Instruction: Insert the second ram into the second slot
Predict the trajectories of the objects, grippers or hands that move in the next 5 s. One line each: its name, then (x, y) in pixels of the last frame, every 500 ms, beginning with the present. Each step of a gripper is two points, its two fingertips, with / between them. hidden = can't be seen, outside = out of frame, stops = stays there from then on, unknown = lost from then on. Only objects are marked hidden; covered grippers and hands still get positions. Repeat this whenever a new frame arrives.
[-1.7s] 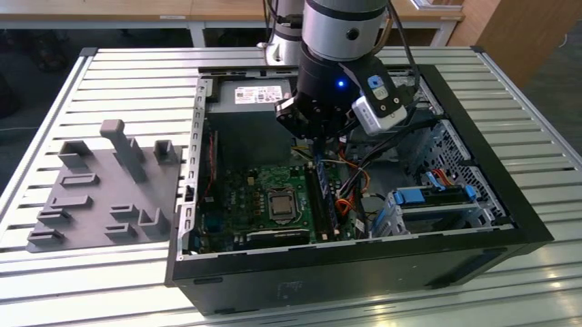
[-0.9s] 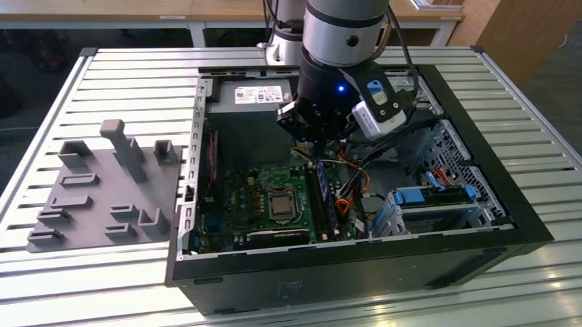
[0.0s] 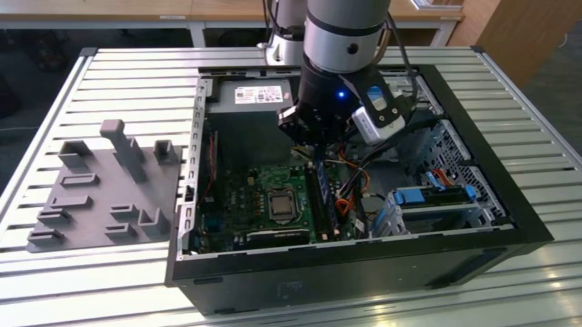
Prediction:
gripper: (320, 157)/(317, 158) (320, 159)/(317, 159) (319, 160)/(317, 161) (319, 163)/(317, 163) (319, 166)/(317, 166) (319, 168)/(317, 168) (319, 170)/(317, 170) (319, 171)/(317, 171) stops

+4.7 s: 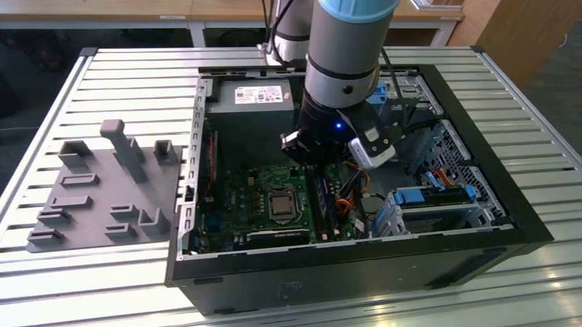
gripper: (319, 174)/(317, 175) (319, 175)/(317, 175) (319, 176)/(317, 176) (319, 177)/(317, 177) (319, 178)/(317, 178) (319, 179)/(317, 179) (320, 181)/(317, 181) (320, 183)/(318, 183) stops

